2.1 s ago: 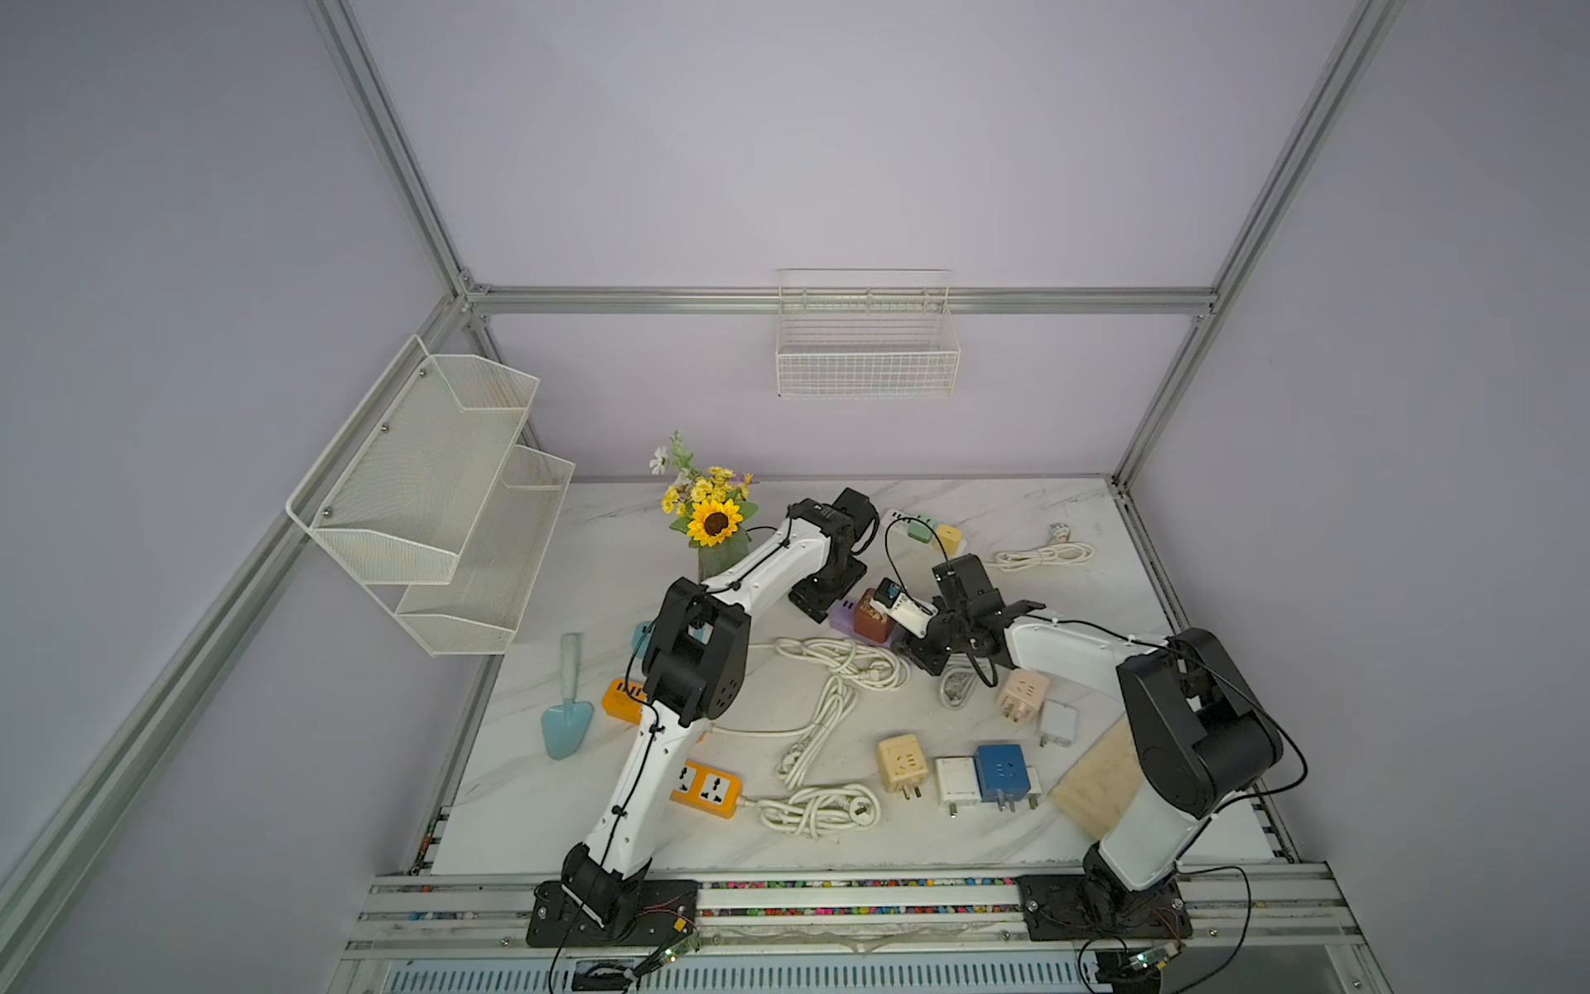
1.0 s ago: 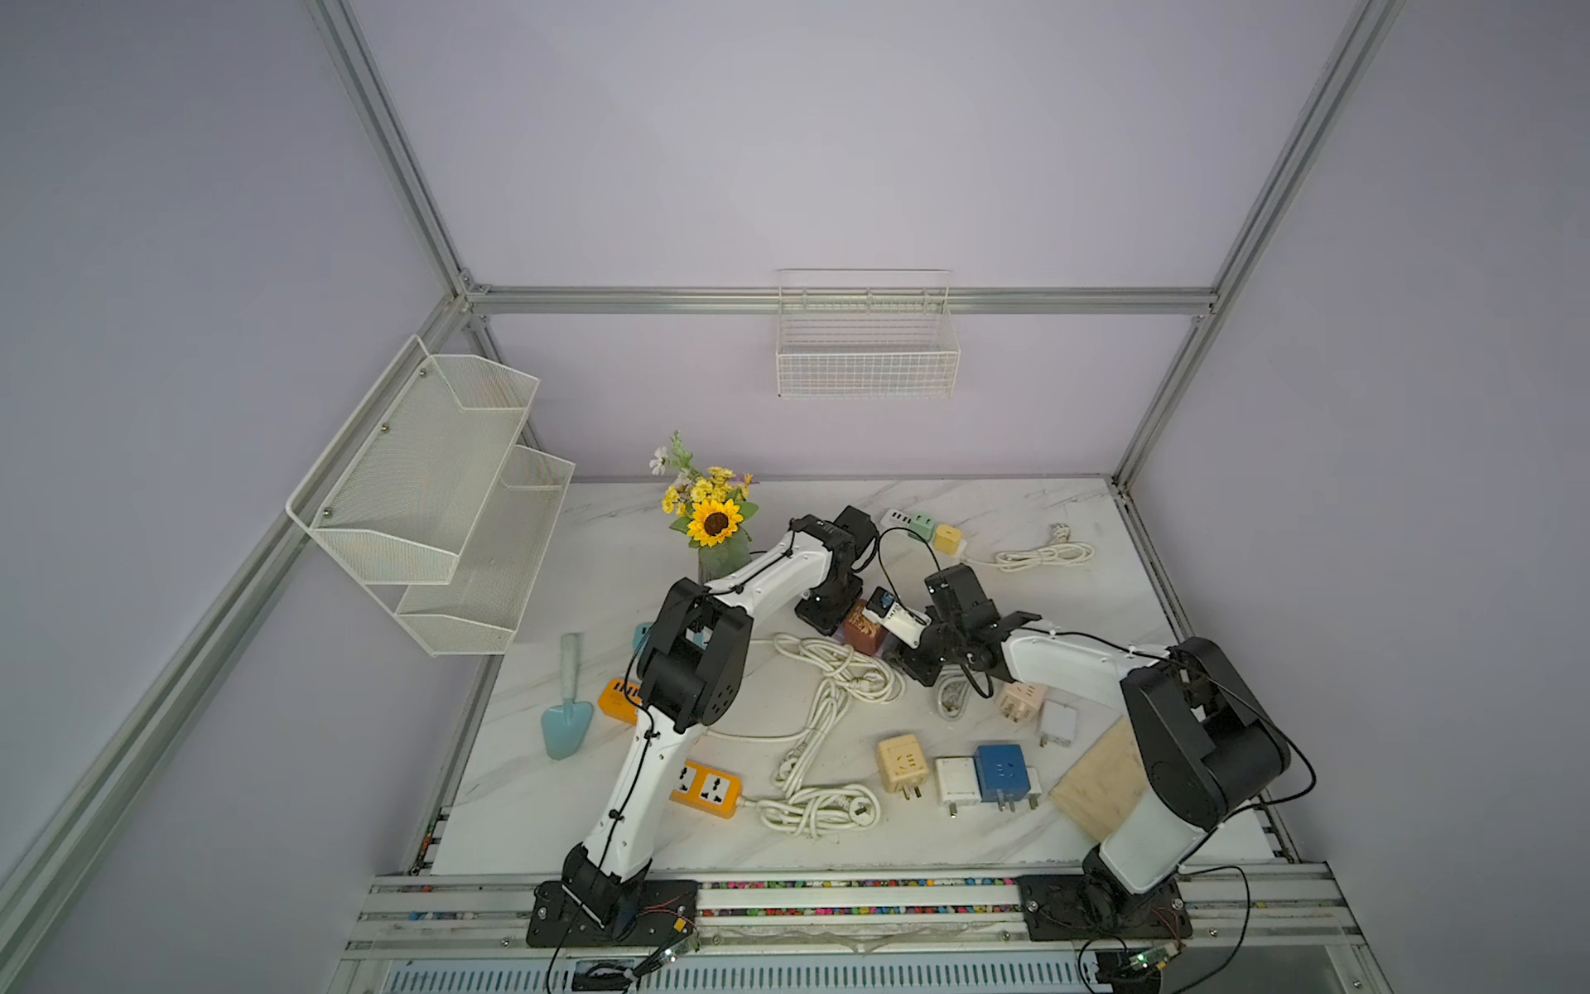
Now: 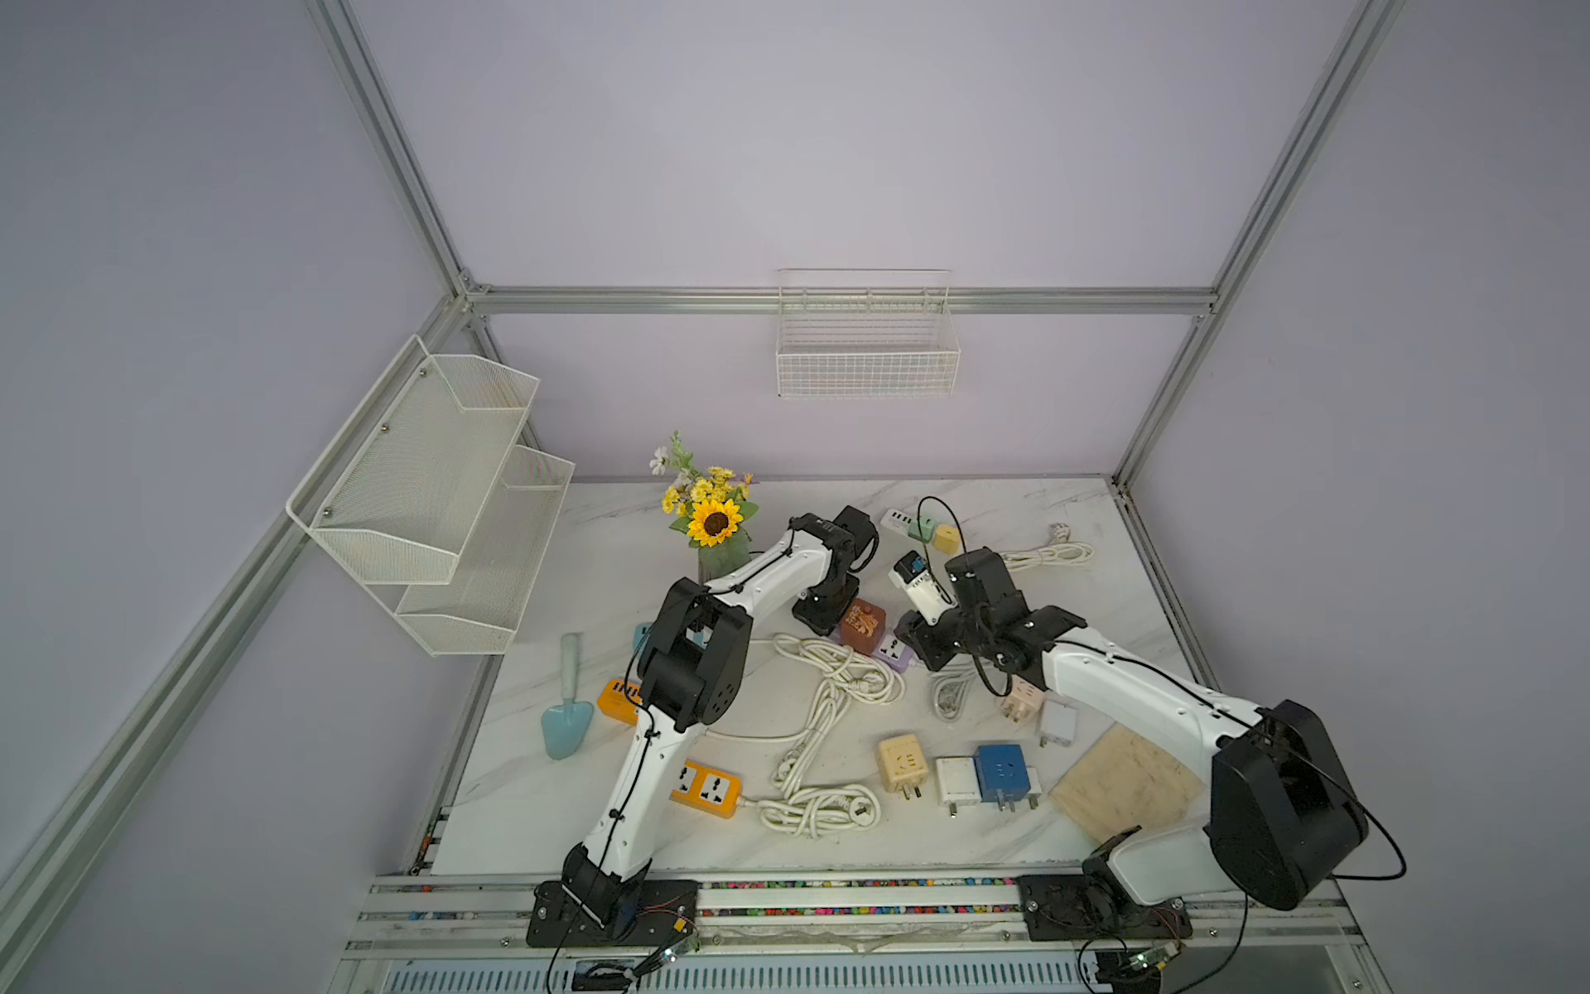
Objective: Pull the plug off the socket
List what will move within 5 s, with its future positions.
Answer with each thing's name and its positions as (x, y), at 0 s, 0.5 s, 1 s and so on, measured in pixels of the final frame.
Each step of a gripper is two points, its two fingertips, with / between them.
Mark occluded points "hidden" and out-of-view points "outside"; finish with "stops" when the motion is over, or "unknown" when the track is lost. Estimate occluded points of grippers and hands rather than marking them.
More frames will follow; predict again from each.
small dark gray plug: (909, 639) (969, 683) (985, 715) stops
robot's right gripper: (896, 634)/(910, 622) (963, 681)/(983, 681) (979, 719)/(1000, 723) (982, 726)/(1002, 731) (974, 721)/(1011, 731) (954, 653)/(995, 655) (871, 652)/(903, 611) (839, 641)/(865, 602) stops

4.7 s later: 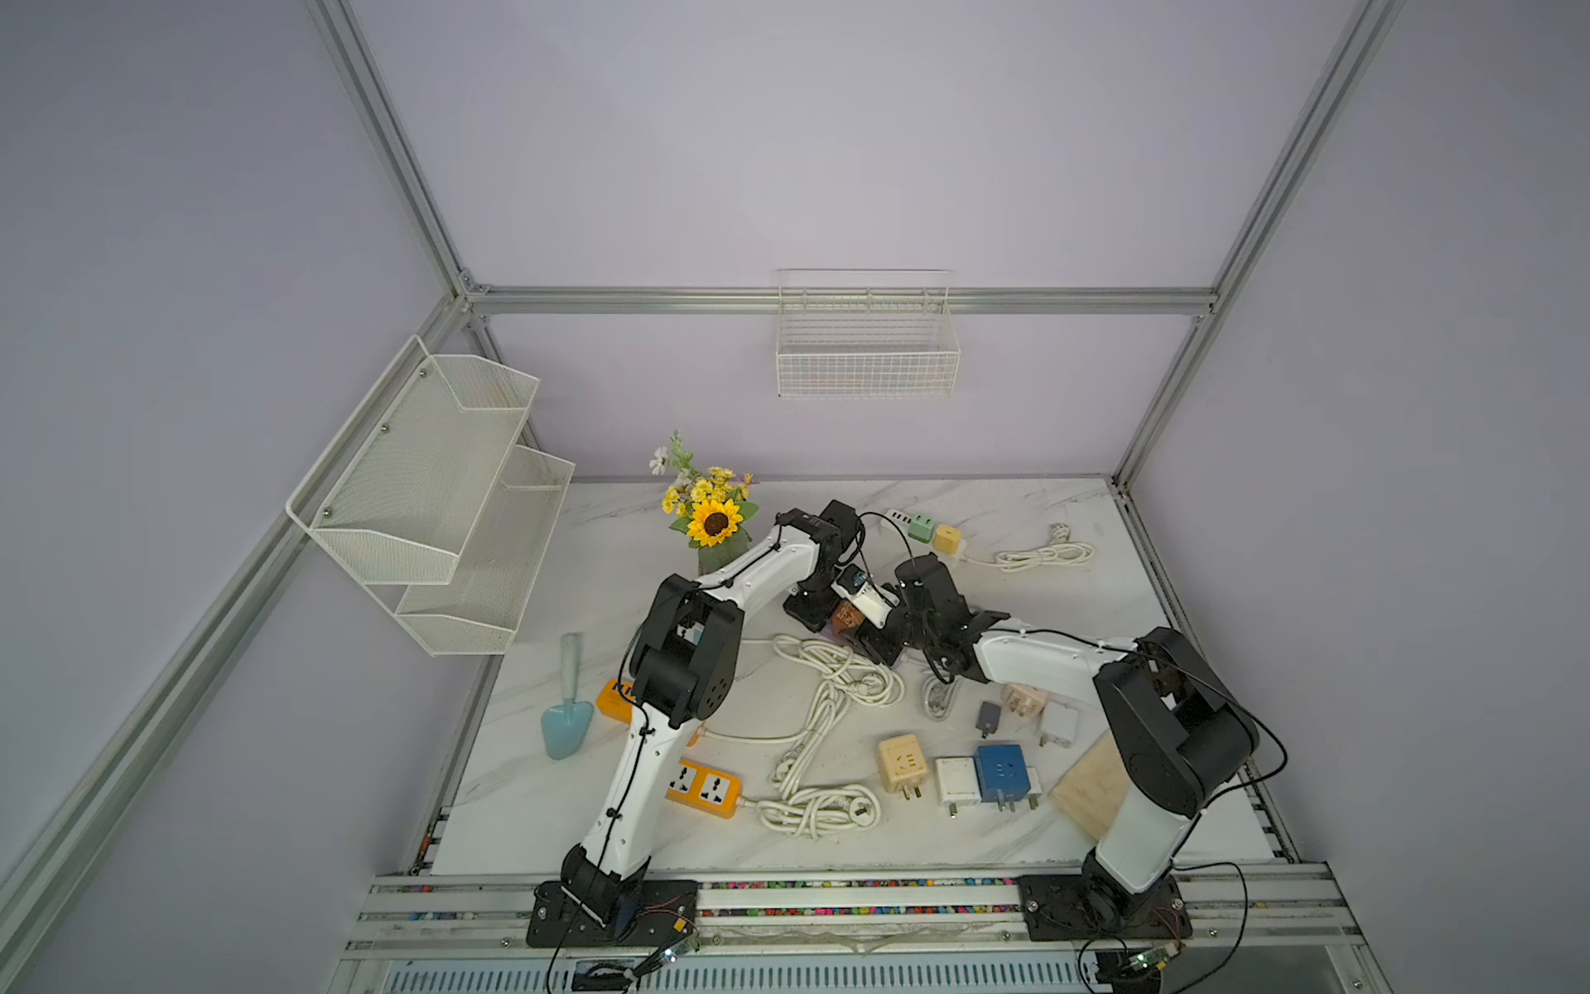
dark red cube adapter: (852, 619) (852, 611) (855, 601) (917, 670) (964, 717) (964, 716) (976, 718) stops
robot's left gripper: (815, 628)/(830, 607) (813, 630)/(828, 609) (811, 625)/(826, 603) (810, 624)/(824, 603) (804, 627)/(818, 605) (803, 628)/(817, 606) (803, 628)/(816, 606) (800, 632)/(818, 604) (799, 625)/(819, 593) (811, 600)/(837, 567) (843, 562)/(873, 527)
robot's right gripper: (840, 635)/(858, 606) (839, 630)/(858, 604) (841, 617)/(862, 590) (911, 650)/(944, 639) (945, 717)/(984, 721) (943, 707)/(981, 713) (954, 712)/(993, 717) (957, 711)/(1000, 716) (955, 700)/(1002, 706) (954, 589)/(1004, 591) (959, 543)/(995, 532)

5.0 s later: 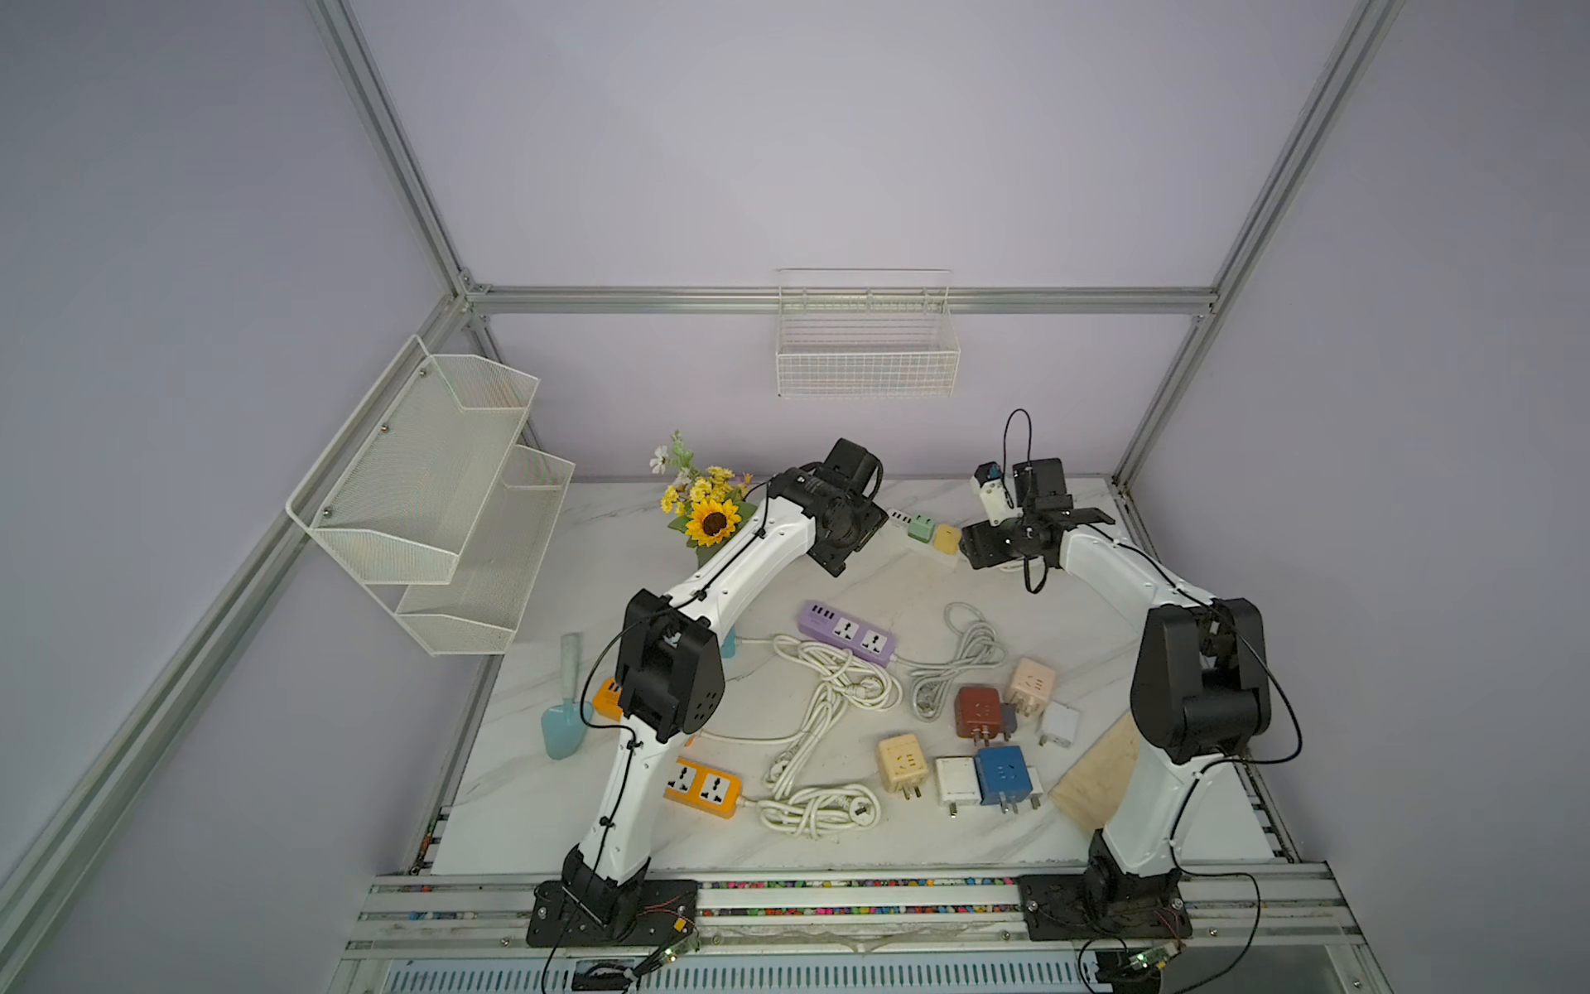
white power strip: (924, 534) (924, 534) (926, 531) (919, 535) (887, 578) (880, 588) stops
yellow plug: (947, 539) (947, 539) (945, 538) (934, 543) (904, 579) (897, 588) (894, 585) (899, 576) (949, 580) (1008, 610) (1014, 626)
green plug: (922, 527) (922, 527) (922, 525) (912, 530) (879, 571) (872, 581) stops
robot's left gripper: (846, 560)/(875, 526) (855, 574)/(885, 542) (859, 569)/(888, 537) (845, 567)/(873, 533) (837, 580)/(861, 546) (840, 589)/(856, 562) (840, 583)/(853, 560) stops
robot's right gripper: (959, 546)/(995, 534) (947, 558)/(975, 537) (936, 544)/(955, 529) (925, 547)/(934, 536) (898, 594)/(906, 581) (891, 603)/(899, 590) (888, 600)/(896, 587) (882, 583)/(891, 569) (958, 567)/(973, 563) (1001, 612)/(1017, 616) (1005, 618)/(1021, 626)

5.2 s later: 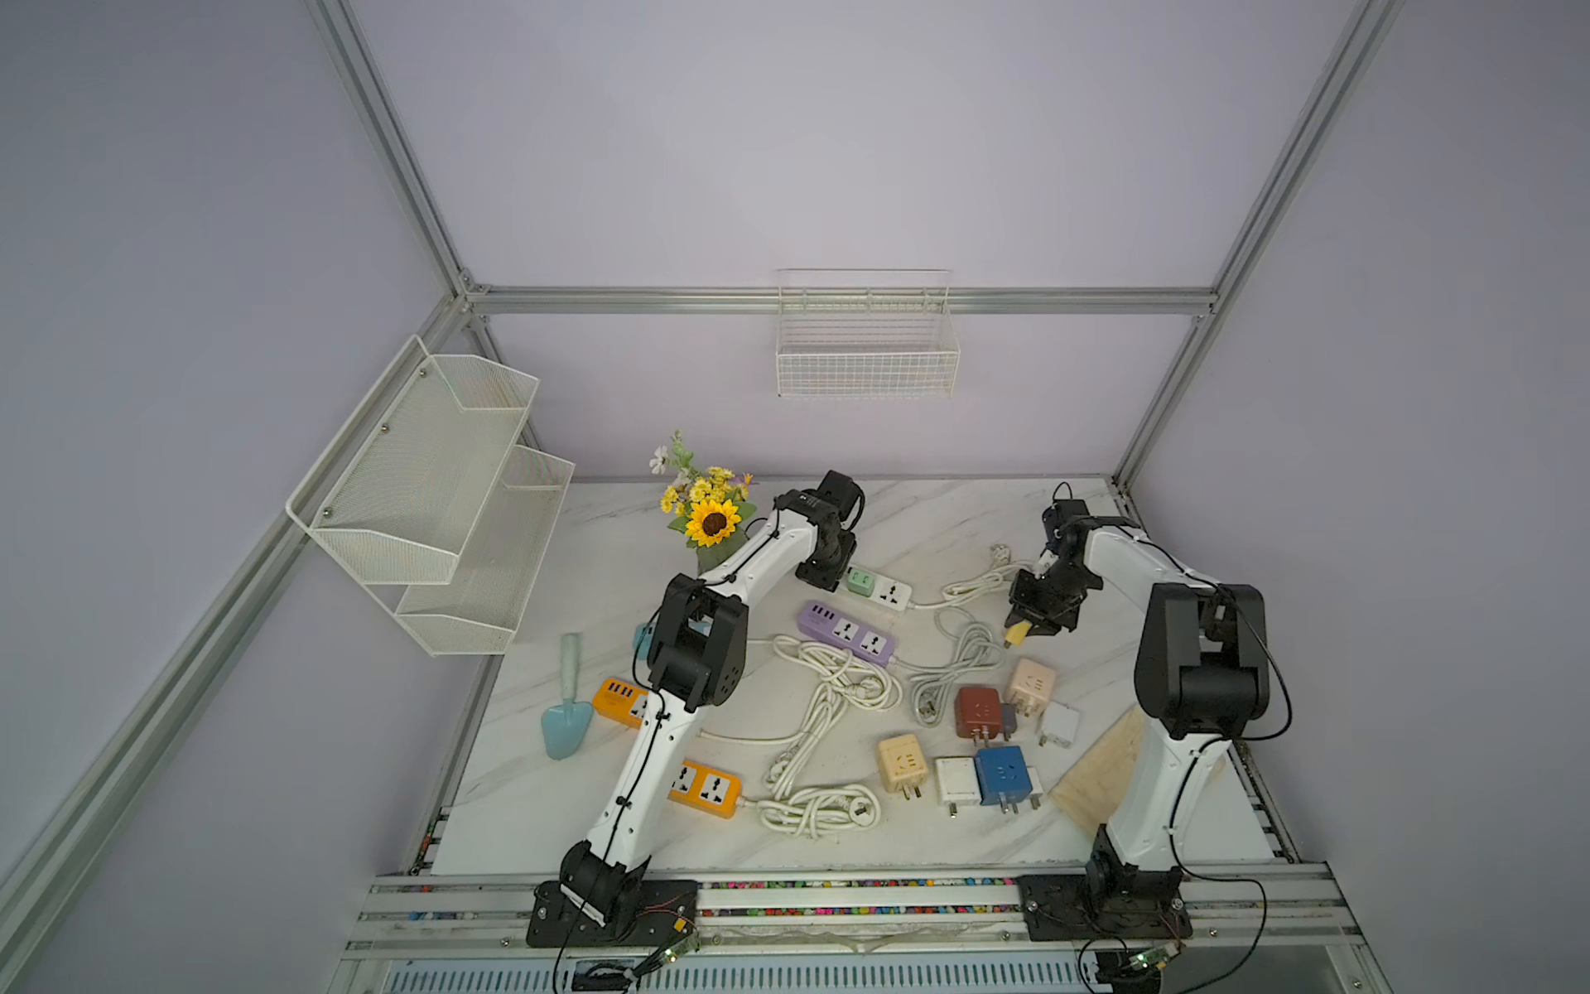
green plug: (860, 581) (860, 581) (860, 581) (860, 581) (860, 581) (860, 581) (860, 581) (858, 581) (858, 576) (879, 561) (927, 540)
robot's right gripper: (1008, 624)/(1024, 632) (1002, 616)/(1030, 631) (1006, 575)/(1038, 588) (894, 616)/(915, 588) (856, 607)/(870, 580) (847, 585)/(859, 564) (845, 589)/(853, 575) (847, 595)/(854, 580) (837, 580)/(845, 565) (873, 562)/(884, 550) (911, 545)/(926, 538)

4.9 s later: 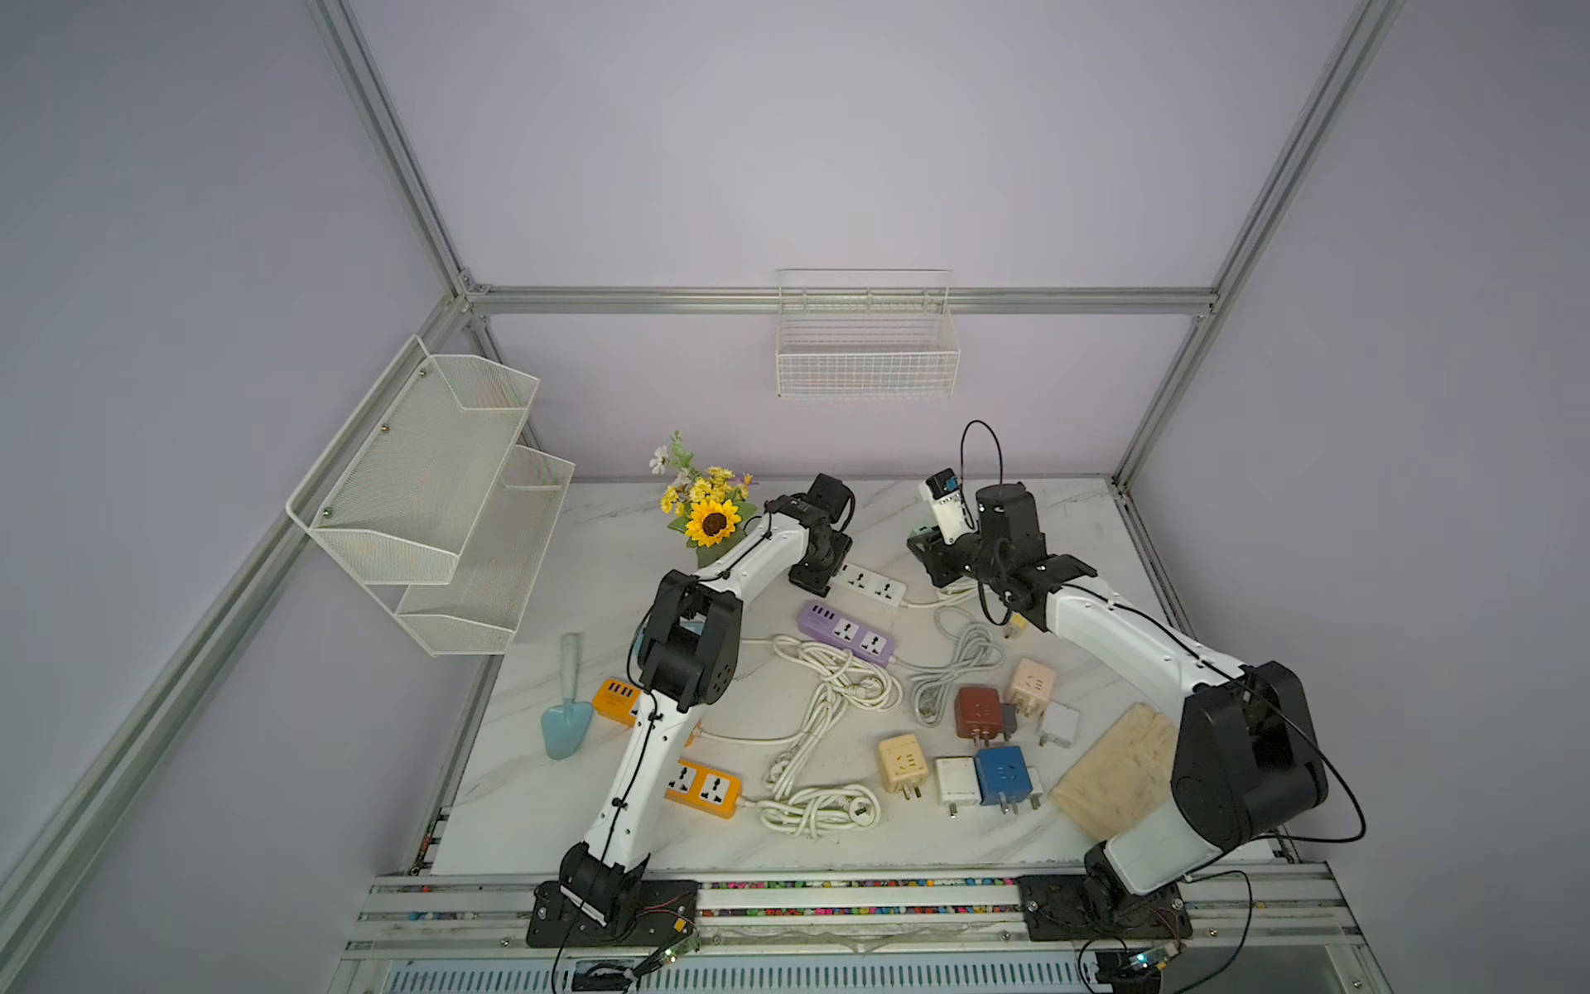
green plug: (924, 539) (944, 547) hidden hidden (1048, 639) stops
robot's left gripper: (824, 587)/(838, 556) (829, 586)/(851, 549) (843, 525)/(885, 497) (809, 558)/(858, 552) (821, 599)/(865, 606) (846, 619)/(884, 633) (875, 629)/(907, 640) (882, 625)/(913, 636) (882, 626)/(913, 636) (850, 613)/(887, 624) (680, 643)/(733, 628)
robot's right gripper: (910, 542)/(924, 535) (934, 550)/(950, 545) (1018, 536)/(1037, 538) (1069, 592)/(1086, 602) (1037, 631)/(1052, 643) (1033, 638)/(1047, 651) (1029, 643)/(1042, 657) (1027, 637)/(1041, 656) (1027, 631)/(1048, 660) (1086, 570)/(1124, 614) (1106, 522)/(1166, 564)

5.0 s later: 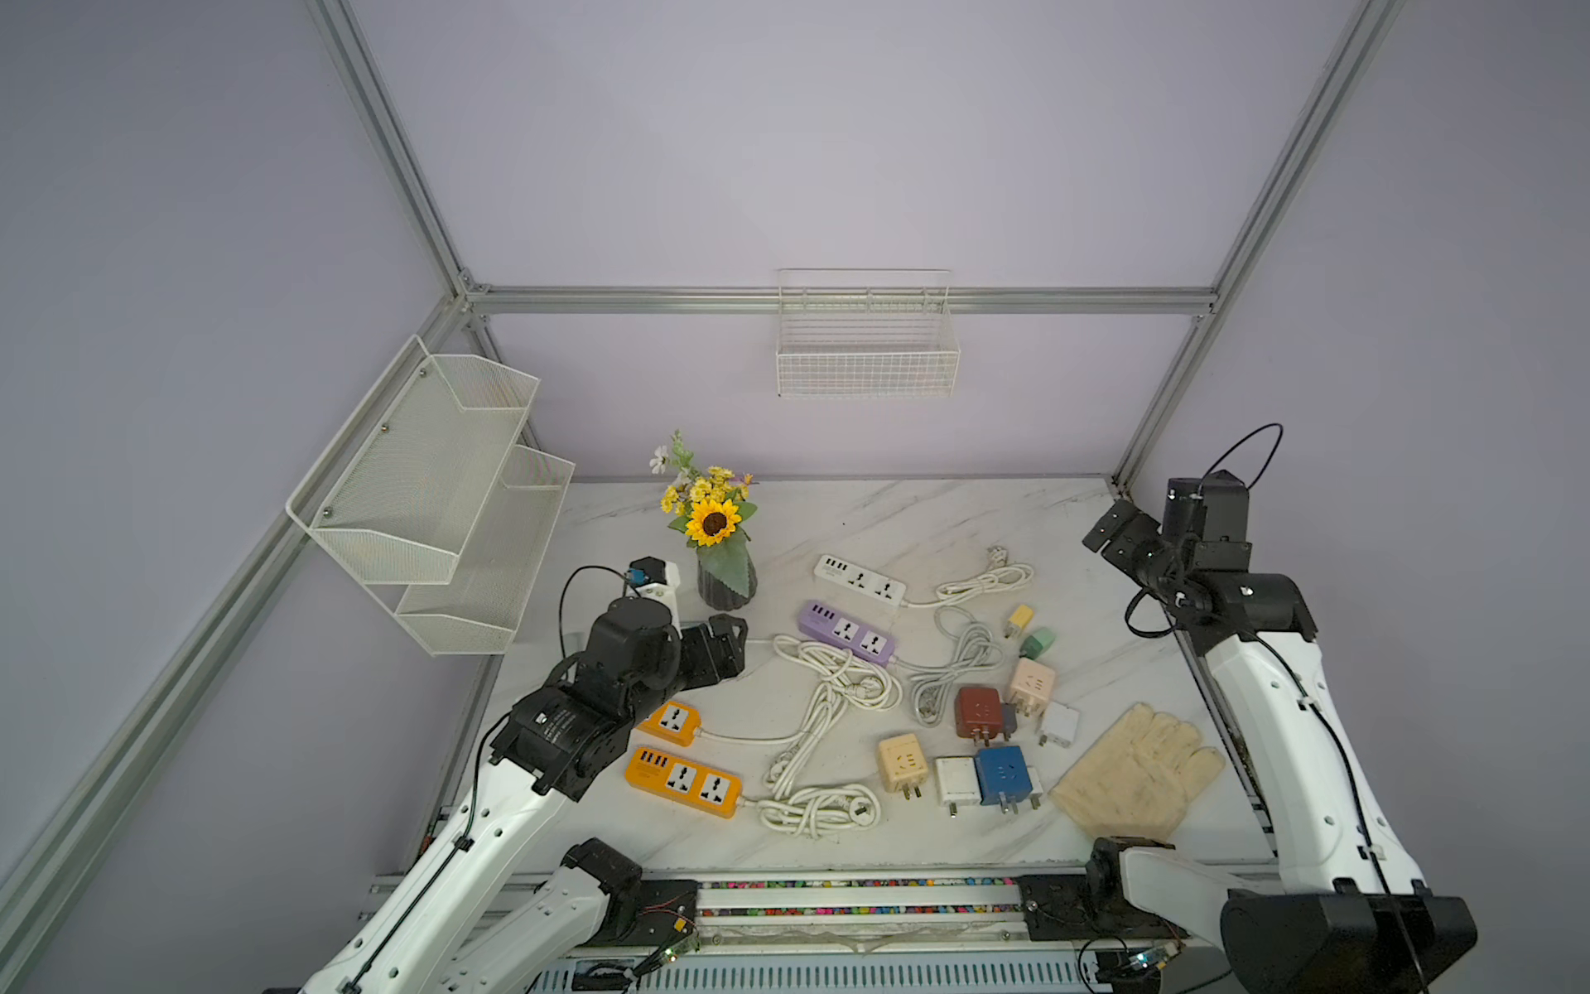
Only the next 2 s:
robot's left gripper: (692, 638)/(746, 626) (585, 694)/(648, 660) (577, 670)/(642, 659) (585, 631)/(648, 621) (592, 629)/(653, 618)
robot's right gripper: (1102, 522)/(1162, 564) (1089, 587)/(1152, 616) (1069, 606)/(1131, 626) (1045, 591)/(1105, 600) (1030, 592)/(1089, 595)

